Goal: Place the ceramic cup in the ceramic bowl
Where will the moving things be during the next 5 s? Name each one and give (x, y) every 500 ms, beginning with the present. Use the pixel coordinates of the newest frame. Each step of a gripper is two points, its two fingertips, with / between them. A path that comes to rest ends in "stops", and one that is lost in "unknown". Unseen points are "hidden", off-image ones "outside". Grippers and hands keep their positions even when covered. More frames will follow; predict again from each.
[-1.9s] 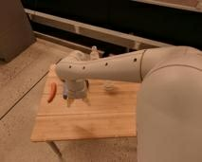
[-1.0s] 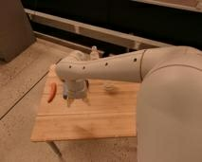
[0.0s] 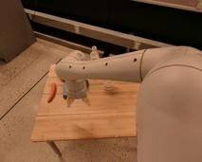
robot's right gripper: (70, 107)/(90, 105) (70, 106)/(90, 104) (74, 90)/(94, 91) (90, 83)/(109, 86) (90, 82)/(109, 85) (100, 68)/(119, 71) (96, 67)/(114, 67) (94, 70)/(111, 69) (93, 71)/(109, 71) (91, 74)/(107, 74) (90, 78)/(106, 79)

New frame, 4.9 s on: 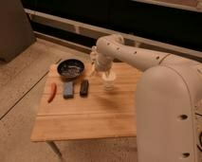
white ceramic cup: (109, 81) (108, 81) (109, 69) (107, 54) (87, 28) (80, 36) (81, 41) (78, 42) (72, 44) (70, 48) (68, 53)
robot's right gripper: (90, 78)/(106, 78) (93, 82)/(107, 82) (104, 80)/(107, 80) (100, 49)/(101, 49) (74, 28)/(76, 28) (74, 42)/(75, 42) (74, 44)/(76, 44) (72, 43)/(73, 42) (66, 47)/(67, 47) (63, 51)/(65, 51) (63, 57)/(64, 56)

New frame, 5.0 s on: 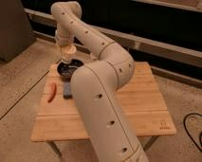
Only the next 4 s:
white ceramic cup: (68, 53) (71, 56) (72, 58) (73, 60) (73, 62) (72, 63) (72, 63) (72, 63) (71, 66)
robot's right gripper: (63, 57)/(64, 56) (67, 60)/(68, 59) (68, 61)/(69, 61) (69, 62)/(70, 62) (69, 65)/(70, 64) (68, 66)/(69, 65) (65, 68)/(73, 65) (62, 69)/(76, 63) (61, 68)/(75, 62)

